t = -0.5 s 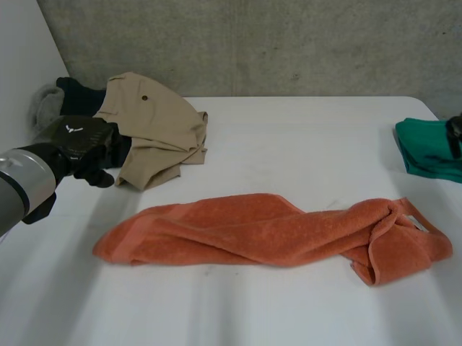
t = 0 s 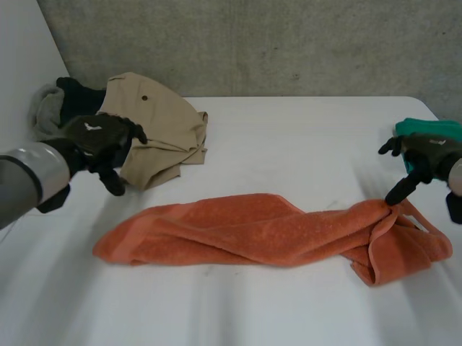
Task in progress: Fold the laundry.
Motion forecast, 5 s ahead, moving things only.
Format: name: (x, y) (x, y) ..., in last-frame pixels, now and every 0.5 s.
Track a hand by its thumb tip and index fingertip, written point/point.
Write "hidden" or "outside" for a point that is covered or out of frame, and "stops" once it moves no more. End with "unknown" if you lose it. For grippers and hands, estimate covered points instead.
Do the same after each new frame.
orange towel: (278, 234) (261, 216) (245, 197) (228, 179) (246, 158) (256, 169) (234, 157) (232, 112) (238, 139) (244, 161) (250, 175)
left robot hand: (119, 192)/(144, 141) (124, 201)/(150, 149) (130, 210)/(156, 158) (135, 218)/(162, 167) (180, 150)/(204, 102) (184, 113)/(188, 98) (140, 124)/(147, 111) (123, 32)/(128, 20) (126, 107)/(131, 96) (122, 164)/(131, 151) (111, 194)/(128, 174)
right robot hand: (390, 201)/(380, 152) (365, 196)/(354, 156) (339, 190)/(327, 160) (314, 185)/(300, 164) (282, 59)/(269, 37) (311, 49)/(302, 34) (315, 93)/(303, 75) (333, 61)/(323, 35) (336, 142)/(328, 119) (353, 202)/(344, 182) (390, 231)/(375, 212)

